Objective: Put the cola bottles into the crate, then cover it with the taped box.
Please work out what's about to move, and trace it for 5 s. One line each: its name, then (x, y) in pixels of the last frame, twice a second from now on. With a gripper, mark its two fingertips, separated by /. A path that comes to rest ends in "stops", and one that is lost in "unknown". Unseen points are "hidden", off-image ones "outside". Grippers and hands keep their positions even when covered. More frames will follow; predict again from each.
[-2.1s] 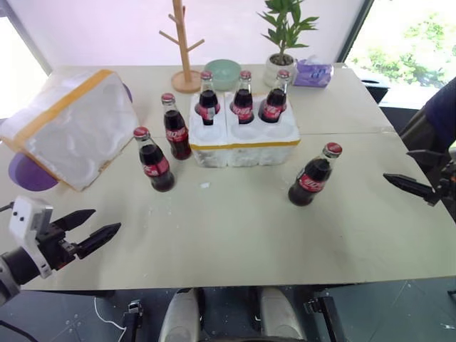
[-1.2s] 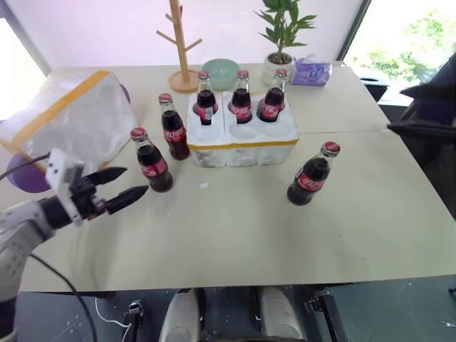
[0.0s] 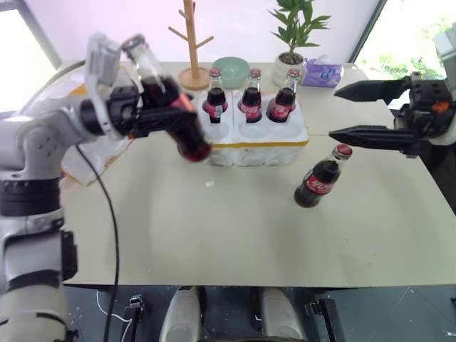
glass cola bottle: (171, 104) (242, 93) (260, 116) (249, 119) (253, 118) (253, 118) (256, 118) (256, 118) (254, 118) (252, 119) (250, 119)
glass cola bottle: hidden (180, 126) (180, 126) (180, 126) (183, 126) (182, 120) (173, 87) (187, 72) (206, 104) (213, 118) (211, 120)
left gripper: (178, 95)/(197, 115) (249, 86)/(266, 98) (257, 109)/(274, 125) (190, 107)/(207, 130) (174, 114)/(194, 133) (177, 113)/(195, 131) (173, 87)/(191, 103) (189, 71)/(206, 87) (206, 100)/(220, 119) (211, 117)/(223, 141) (220, 149)/(220, 181)
right gripper: (333, 93)/(328, 134) (343, 86)/(330, 123) (346, 95)/(329, 129) (343, 100)/(327, 133) (339, 98)/(323, 131) (336, 96)/(320, 128) (339, 97)/(323, 129) (344, 98)/(325, 129) (352, 100)/(332, 130) (371, 124)/(347, 148) (346, 179)/(323, 194)

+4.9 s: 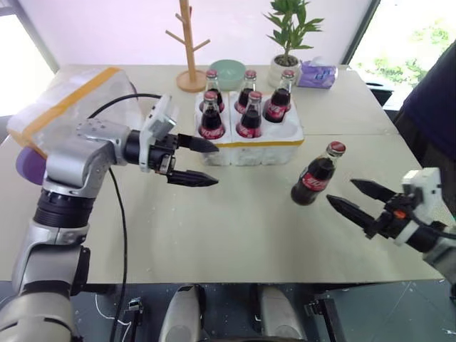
glass cola bottle: (316, 176) (318, 176) (326, 115) (291, 99) (281, 116) (280, 115) (283, 115) (284, 115) (286, 115) (288, 116) (291, 117)
white foam box with yellow tape: (76, 125) (78, 125) (73, 127) (70, 124) (68, 125) (66, 127) (67, 123) (70, 108) (91, 46) (216, 12) (254, 53)
left gripper: (219, 150)/(219, 182) (223, 145)/(224, 177) (220, 139)/(224, 171) (214, 135)/(221, 167) (136, 129)/(150, 161) (31, 132)/(54, 164) (12, 149)/(38, 174) (18, 136)/(38, 155) (43, 85)/(62, 100) (141, 26)/(154, 42) (178, 61)/(186, 79)
right gripper: (350, 180)/(326, 196) (332, 173)/(308, 184) (327, 112)/(303, 124) (292, 98)/(274, 109) (317, 95)/(298, 115) (351, 71)/(338, 103) (334, 66)/(326, 109) (341, 78)/(330, 118) (346, 92)/(331, 128) (348, 95)/(330, 125) (358, 101)/(337, 127)

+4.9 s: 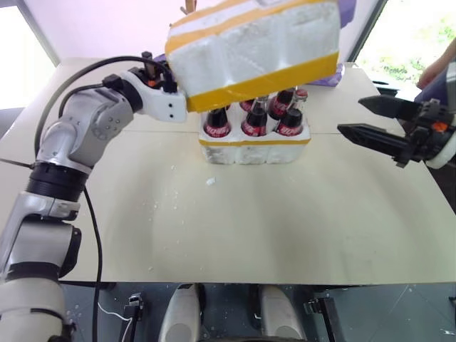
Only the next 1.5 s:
white foam box with yellow tape: (254, 47) (255, 77) (256, 96) (256, 97)
left gripper: (177, 58)/(185, 76) (184, 72)/(190, 92) (161, 86)/(173, 107) (120, 96)/(144, 114)
right gripper: (358, 101)/(337, 127) (359, 103)/(337, 127) (358, 111)/(337, 136) (357, 123)/(336, 148)

